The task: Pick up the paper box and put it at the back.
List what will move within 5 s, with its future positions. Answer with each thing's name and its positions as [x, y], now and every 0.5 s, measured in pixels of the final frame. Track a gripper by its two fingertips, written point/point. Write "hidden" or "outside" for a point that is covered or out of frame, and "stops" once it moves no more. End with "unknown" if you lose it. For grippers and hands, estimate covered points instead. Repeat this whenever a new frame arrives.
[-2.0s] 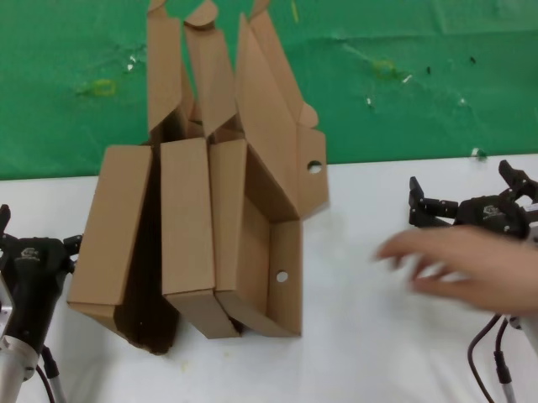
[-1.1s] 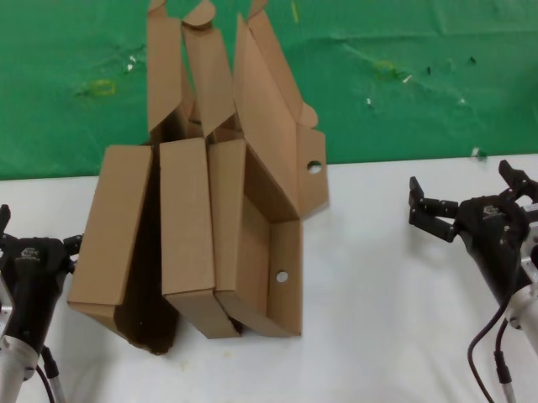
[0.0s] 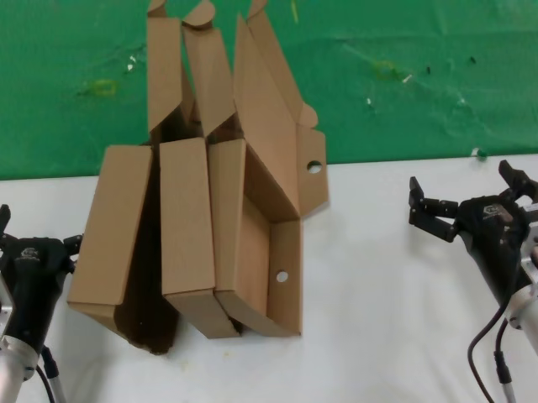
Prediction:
open brown cardboard box: [265, 190] [265, 190] [265, 190] [265, 190] [265, 190] [265, 190] [265, 190] [260, 187] [251, 182] [266, 178] [319, 153]
robot's left gripper: [9, 211]/[106, 209] [9, 211]/[106, 209] [13, 210]/[104, 207] [23, 205]/[97, 204] [40, 200]/[84, 199] [57, 197]/[69, 197] stops
robot's right gripper: [423, 180]/[512, 165] [423, 180]/[512, 165] [417, 171]/[511, 143] [364, 275]/[432, 184] [316, 393]/[342, 284] [296, 387]/[314, 298] [291, 359]/[303, 307] [281, 320]/[287, 302] [281, 311]/[285, 298] [265, 319]/[269, 307] [281, 304]/[283, 297]

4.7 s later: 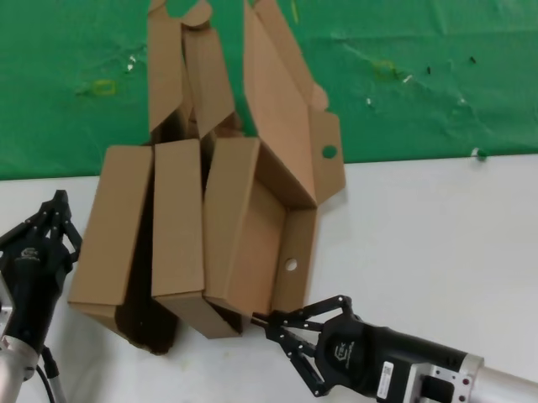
open brown cardboard box: [272, 176] [350, 137] [425, 93] [452, 59] [426, 67] [416, 68] [396, 81] stops
robot's left gripper: [60, 197]/[66, 197] [60, 197]/[66, 197] [60, 197]/[66, 197] [60, 197]/[66, 197] [60, 197]/[66, 197] [60, 197]/[66, 197] [60, 197]/[66, 197] [60, 197]/[66, 197] [60, 197]/[67, 197] [54, 198]/[72, 197] [37, 201]/[86, 200]
robot's right gripper: [263, 316]/[266, 309] [313, 288]/[315, 281] [430, 209]/[432, 202] [469, 148]/[470, 142] [435, 151]/[436, 146] [433, 146]/[434, 140] [423, 146]/[424, 132] [424, 124]/[433, 85] [435, 84]/[482, 0] [384, 110]/[444, 15] [359, 118]/[432, 33]

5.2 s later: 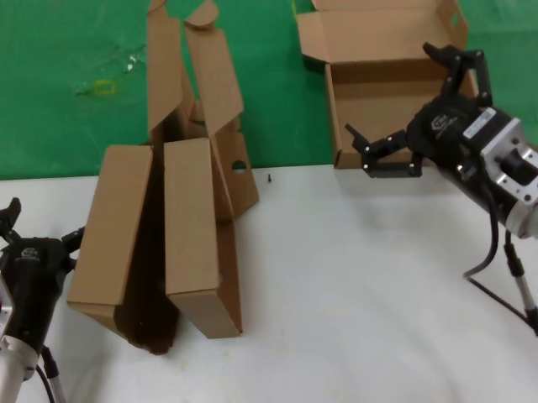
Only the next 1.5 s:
robot's left gripper: [27, 204]/[94, 203] [15, 209]/[103, 207] [9, 211]/[106, 209] [9, 211]/[106, 209]
robot's right gripper: [358, 120]/[436, 42] [375, 130]/[463, 76] [410, 161]/[501, 135] [425, 180]/[516, 164]

